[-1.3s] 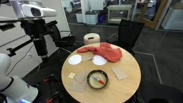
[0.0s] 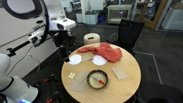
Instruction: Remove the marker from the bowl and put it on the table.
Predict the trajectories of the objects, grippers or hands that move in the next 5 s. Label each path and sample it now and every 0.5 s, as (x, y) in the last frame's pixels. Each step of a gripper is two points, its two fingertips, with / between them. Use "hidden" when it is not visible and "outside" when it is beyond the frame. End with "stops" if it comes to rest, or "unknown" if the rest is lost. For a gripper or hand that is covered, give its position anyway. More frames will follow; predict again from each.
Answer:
gripper: (69, 61)/(68, 53) (80, 66)/(82, 57) (87, 71)/(89, 63) (90, 74)/(93, 66) (91, 75)/(94, 67) (91, 78)/(95, 70) (93, 80)/(98, 73) (95, 82)/(99, 75) (96, 83)/(100, 76) (96, 83)/(100, 76) (98, 81)/(100, 78)

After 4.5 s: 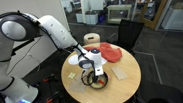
marker with red cap: (98, 80) (98, 79) (97, 75) (96, 70) (94, 65) (86, 63) (80, 63) (75, 64) (75, 66) (75, 66) (75, 68)
gripper: (96, 83)/(100, 76) (98, 81)/(100, 78) (100, 79)/(101, 78) (101, 74)/(102, 72) (95, 66)/(96, 64) (87, 65)/(87, 63) (81, 65)/(81, 63) (76, 65)/(76, 64) (75, 67)/(75, 66) (76, 67)/(76, 66) (76, 68)/(76, 64)

